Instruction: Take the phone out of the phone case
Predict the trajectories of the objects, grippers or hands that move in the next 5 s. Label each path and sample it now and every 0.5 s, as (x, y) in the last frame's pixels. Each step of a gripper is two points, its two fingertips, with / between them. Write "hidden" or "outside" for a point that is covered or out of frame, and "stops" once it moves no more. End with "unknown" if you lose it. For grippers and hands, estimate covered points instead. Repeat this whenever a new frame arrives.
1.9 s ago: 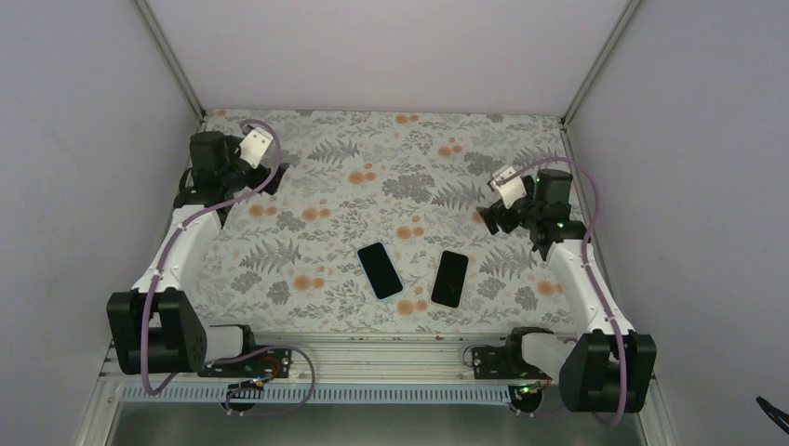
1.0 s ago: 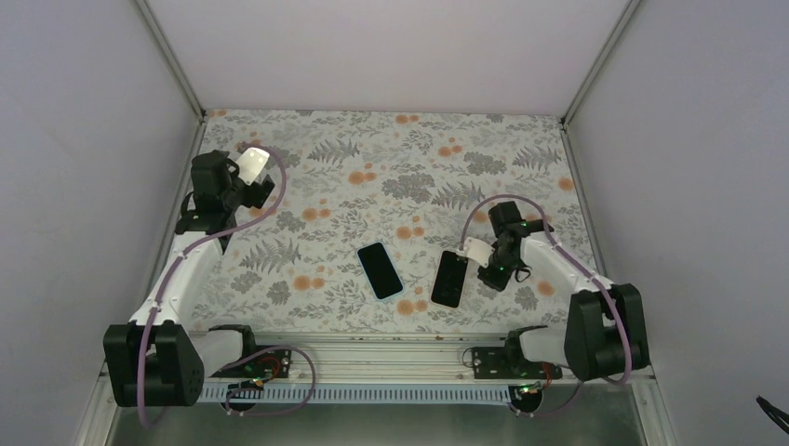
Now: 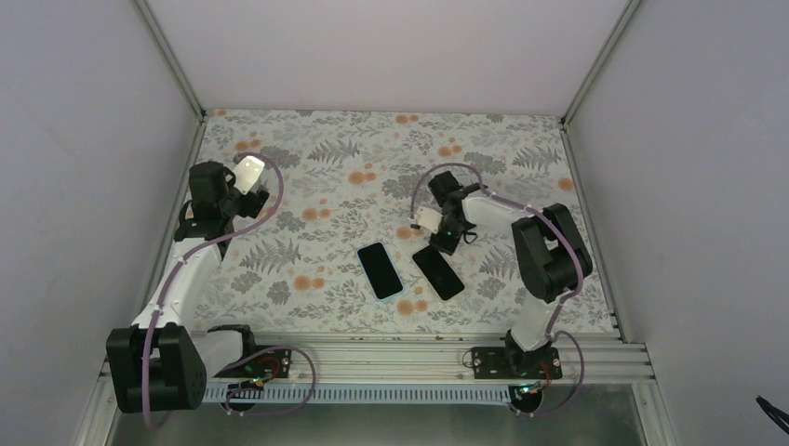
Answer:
black phone: (438, 272) (436, 275) (436, 276) (436, 277) (434, 280) (429, 268) (397, 225) (365, 204) (355, 204) stops
beige phone case: (438, 272) (436, 275) (436, 276) (436, 277) (434, 280) (429, 268) (397, 225) (365, 204) (355, 204) stops
robot's left gripper: (222, 166)/(259, 187) (207, 165)/(247, 184) (208, 171)/(248, 189) (206, 171)/(246, 190) (214, 172)/(253, 192) (266, 161)/(293, 189) (320, 178)/(331, 196) (329, 185)/(339, 196) (339, 198)/(340, 198) (338, 205)/(339, 206) (342, 204)/(342, 207)
robot's right gripper: (438, 247)/(439, 245) (425, 249)/(443, 219) (436, 293)/(452, 261) (433, 296)/(449, 265) (436, 297)/(449, 271) (434, 284)/(445, 260) (404, 232)/(415, 204) (364, 218)/(373, 189) (355, 215)/(363, 186) (391, 202)/(408, 162) (390, 222)/(401, 186)

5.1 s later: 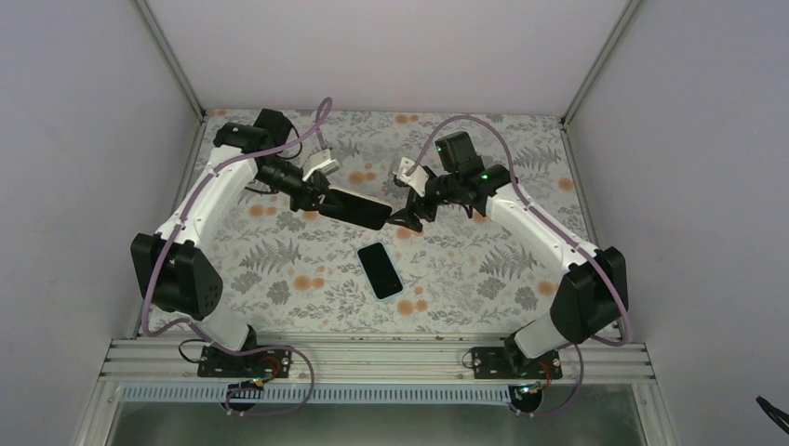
black phone: (355, 208) (355, 208) (354, 209) (351, 207) (353, 207) (357, 207) (359, 206) (367, 237) stops
beige phone case: (355, 208) (355, 208) (354, 209) (351, 207) (353, 207) (357, 207) (359, 206) (367, 237) stops
robot's left gripper: (342, 204)/(342, 207) (342, 205)/(342, 207) (341, 207)/(342, 209) (340, 206)/(340, 208) (342, 206)/(342, 209) (346, 208)/(347, 211) (349, 206)/(350, 209) (355, 232)/(355, 235) (354, 237)/(354, 240) (357, 233)/(356, 236) (357, 230)/(357, 233)
robot's right gripper: (387, 220)/(397, 184) (392, 217)/(402, 183) (393, 211)/(403, 178) (391, 207)/(403, 176) (390, 207)/(403, 177) (395, 207)/(407, 177) (398, 204)/(409, 173) (420, 176)/(437, 146) (421, 202)/(432, 167) (412, 243)/(417, 206) (410, 248)/(413, 212)

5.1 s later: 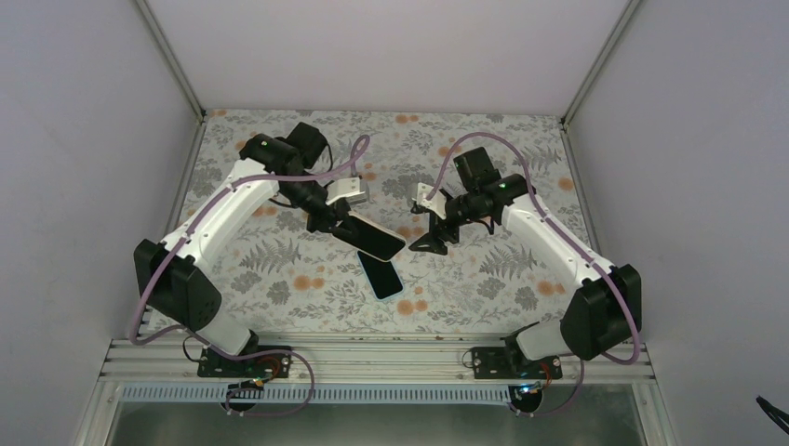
black phone: (369, 235) (369, 234) (367, 232) (362, 225) (356, 217) (350, 215) (345, 216) (355, 205) (377, 186) (367, 144) (360, 127)
beige phone case: (369, 235) (369, 234) (367, 232) (362, 225) (356, 217) (350, 215) (345, 216) (355, 205) (377, 186) (369, 144) (362, 127)
robot's left gripper: (356, 230)/(356, 233) (357, 230)/(357, 233) (355, 228)/(355, 231) (351, 223)/(351, 226) (344, 210)/(344, 213) (338, 207)/(338, 210) (337, 210)/(337, 213) (335, 195)/(338, 209) (313, 136)/(333, 180) (350, 133)/(368, 170) (355, 122)/(374, 157)
robot's right gripper: (410, 248)/(412, 212) (408, 245)/(410, 210) (405, 240)/(409, 206) (396, 227)/(404, 195) (382, 222)/(383, 191) (369, 221)/(364, 195) (354, 224)/(348, 201) (352, 222)/(351, 220) (384, 195)/(385, 193) (365, 135)/(367, 134) (365, 135)/(367, 135)

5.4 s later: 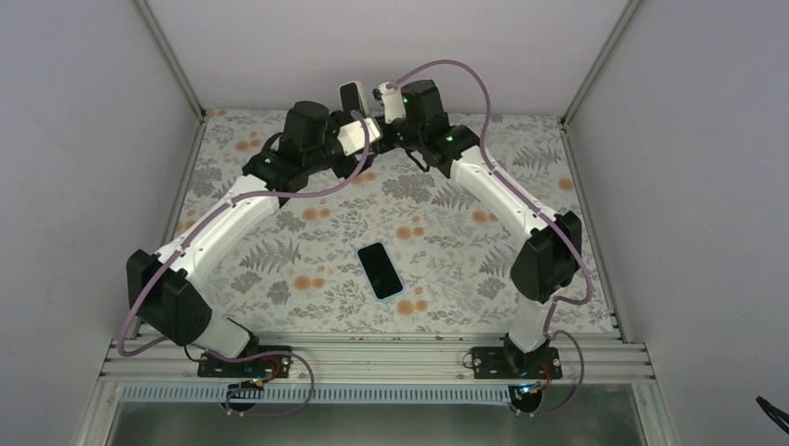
black phone: (355, 113) (355, 108) (351, 98) (348, 96) (350, 89) (348, 92) (300, 75) (292, 166) (293, 215) stops
beige phone case: (357, 113) (357, 108) (354, 98) (351, 96) (351, 89) (350, 92) (406, 129) (408, 172) (416, 196) (424, 206) (424, 207)
robot's left gripper: (357, 123)/(375, 155) (353, 121)/(371, 146) (349, 121)/(362, 135) (348, 123)/(354, 129) (348, 115)/(352, 119) (349, 119)/(352, 122) (302, 108)/(303, 109) (296, 187)/(296, 189) (300, 222)/(300, 223) (307, 220)/(308, 246) (305, 168)/(321, 205)
robot's right gripper: (362, 127)/(364, 126) (361, 123)/(363, 122) (357, 115)/(359, 114) (352, 115)/(354, 115) (352, 108)/(354, 107) (354, 109)/(355, 108) (414, 147)/(416, 146) (414, 183)/(416, 183) (423, 206)/(425, 206) (445, 201)/(466, 191) (396, 251)/(417, 221)

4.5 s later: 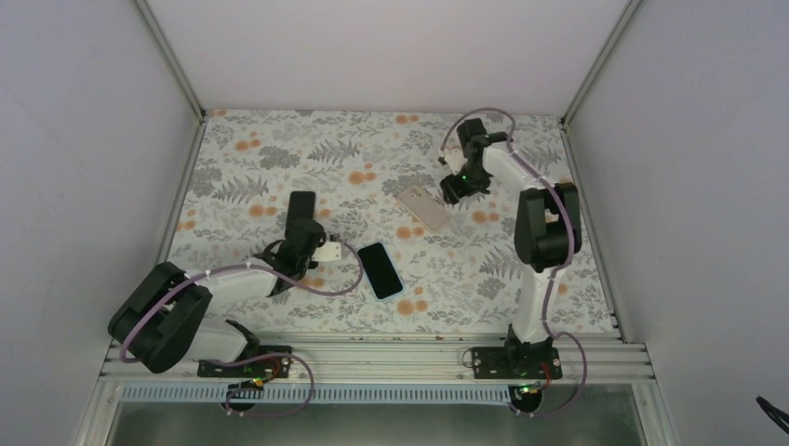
phone in light blue case: (380, 270) (380, 270) (381, 270) (388, 268) (391, 262) (391, 261) (391, 262) (388, 250) (362, 229) (354, 218) (352, 219)
robot's left gripper: (307, 220)/(309, 247) (304, 167)/(320, 203) (278, 155)/(303, 189) (272, 160)/(299, 193) (278, 163)/(304, 195) (286, 170)/(310, 202) (298, 186)/(318, 216) (321, 193)/(336, 216) (336, 205)/(345, 218) (342, 211)/(344, 215) (342, 215)/(343, 216)
robot's right gripper: (446, 201)/(466, 191) (396, 253)/(416, 223) (361, 289)/(372, 253) (379, 285)/(391, 249) (394, 274)/(409, 241) (389, 277)/(399, 245) (389, 275)/(396, 249) (384, 258)/(393, 229) (359, 237)/(369, 208) (350, 227)/(361, 198) (353, 229)/(368, 190)

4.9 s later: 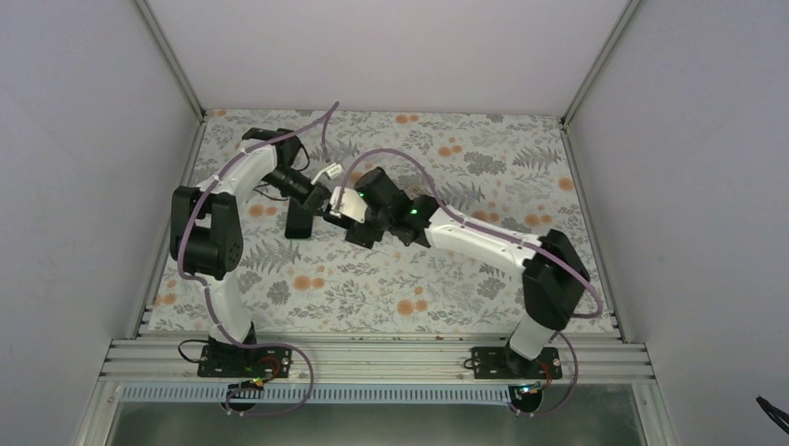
phone in light blue case: (353, 221) (350, 211) (351, 210) (352, 208) (357, 206) (363, 206) (375, 230) (378, 236) stops
robot's left gripper: (342, 214)/(343, 215) (338, 210)/(339, 212) (339, 208)/(339, 211) (339, 209)/(340, 212) (345, 208)/(345, 212) (351, 205)/(352, 209) (363, 230)/(363, 233) stops
robot's right gripper: (350, 229)/(364, 191) (385, 211)/(401, 178) (386, 211)/(399, 182) (388, 210)/(400, 184) (393, 208)/(403, 184) (399, 203)/(409, 180) (426, 160)/(444, 139) (430, 186)/(444, 159) (419, 238)/(423, 210) (420, 247)/(420, 218) (416, 245)/(416, 216)

